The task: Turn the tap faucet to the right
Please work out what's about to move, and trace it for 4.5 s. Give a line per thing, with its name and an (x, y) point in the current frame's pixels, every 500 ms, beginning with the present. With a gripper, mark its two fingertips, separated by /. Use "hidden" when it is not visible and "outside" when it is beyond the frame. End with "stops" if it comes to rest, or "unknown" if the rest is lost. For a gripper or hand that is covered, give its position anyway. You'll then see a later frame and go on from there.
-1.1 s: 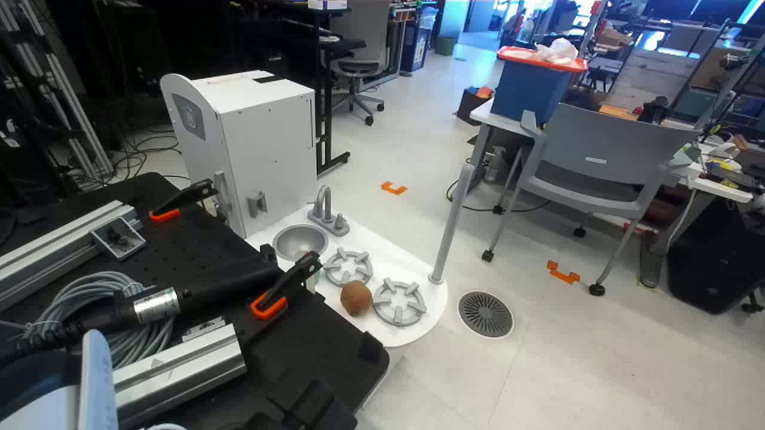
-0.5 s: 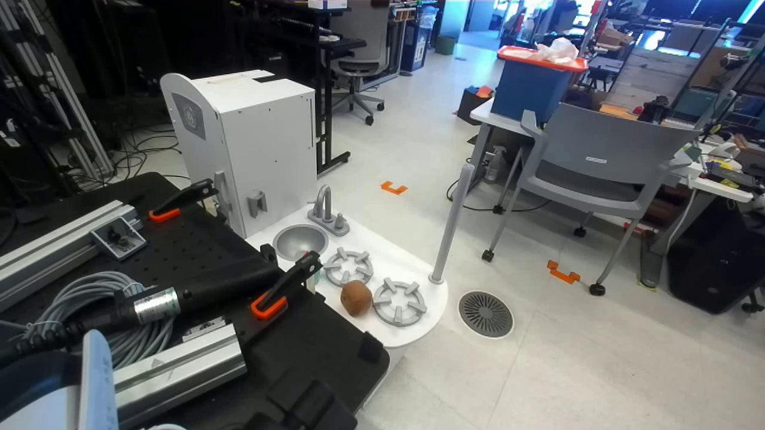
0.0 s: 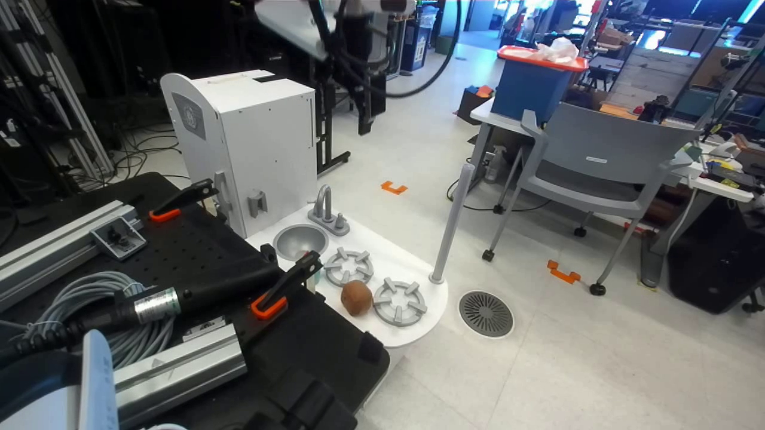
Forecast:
gripper: (363, 131)/(331, 109) (354, 207)/(328, 188) (344, 219)/(319, 202) (334, 220)/(307, 206) (329, 222)/(303, 209) (338, 214)/(311, 204) (344, 212)/(318, 203) (360, 213)/(333, 204) (419, 201)/(392, 191) (437, 200)/(411, 188)

